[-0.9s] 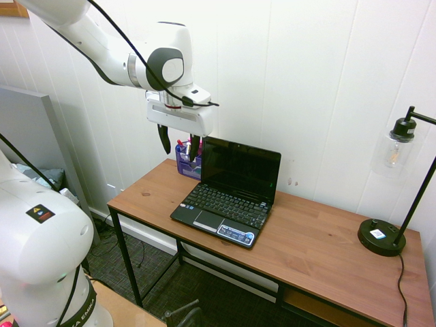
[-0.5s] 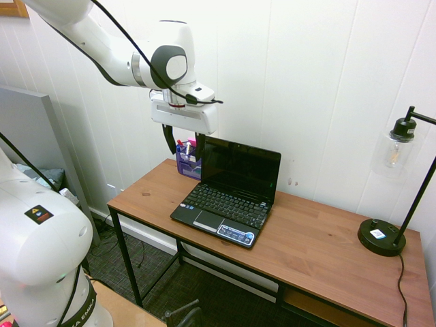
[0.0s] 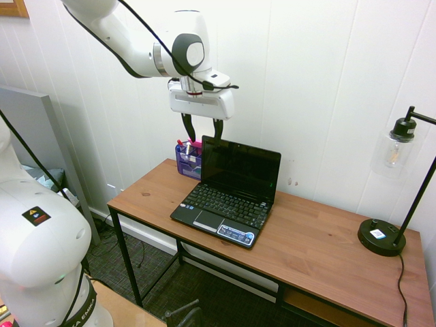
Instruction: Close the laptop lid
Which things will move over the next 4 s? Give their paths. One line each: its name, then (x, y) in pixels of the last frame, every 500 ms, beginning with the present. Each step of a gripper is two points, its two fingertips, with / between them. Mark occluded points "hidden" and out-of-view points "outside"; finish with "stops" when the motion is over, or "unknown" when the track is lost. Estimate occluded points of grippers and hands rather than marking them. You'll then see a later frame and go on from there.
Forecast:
black laptop: (229, 191) (229, 191) (229, 191) (229, 191) (229, 191) (228, 192) (228, 193) (224, 203) (221, 213)
gripper: (217, 145)/(196, 140) (237, 134)/(216, 130) (246, 137)/(228, 132) (248, 144)/(231, 137) (244, 147)/(234, 143) (239, 150)/(237, 149) (238, 158)/(238, 158) (230, 174)/(230, 174) (217, 203)/(217, 203)

